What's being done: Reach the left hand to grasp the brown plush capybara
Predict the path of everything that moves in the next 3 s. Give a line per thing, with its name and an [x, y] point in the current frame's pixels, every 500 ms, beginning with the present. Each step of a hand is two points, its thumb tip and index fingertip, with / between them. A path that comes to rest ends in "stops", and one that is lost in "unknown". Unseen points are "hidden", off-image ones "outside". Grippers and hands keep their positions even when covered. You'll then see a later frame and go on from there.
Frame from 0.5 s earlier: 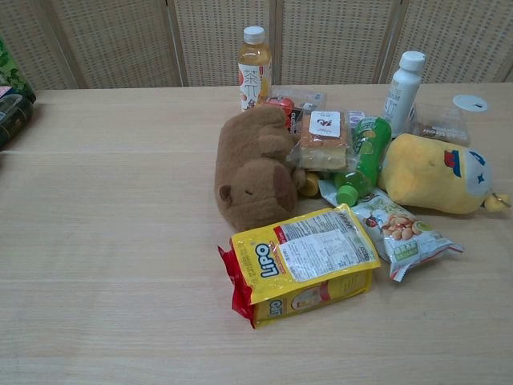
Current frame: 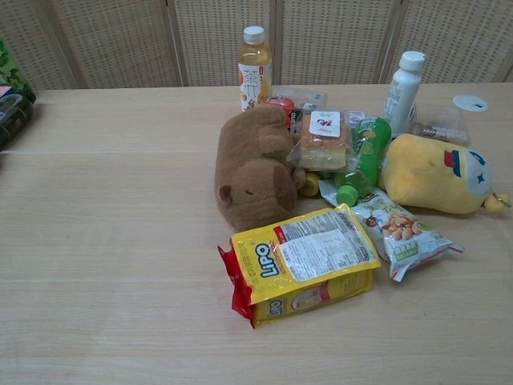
brown plush capybara: [256, 168] [256, 168] [256, 168] [259, 169] [261, 168] [237, 141] [196, 55]
robot hand: outside [101, 148]/[166, 64] [151, 158]/[217, 82] [202, 179]/[273, 117] [220, 184]/[292, 132] [201, 151]/[254, 95] [156, 83]/[204, 0]

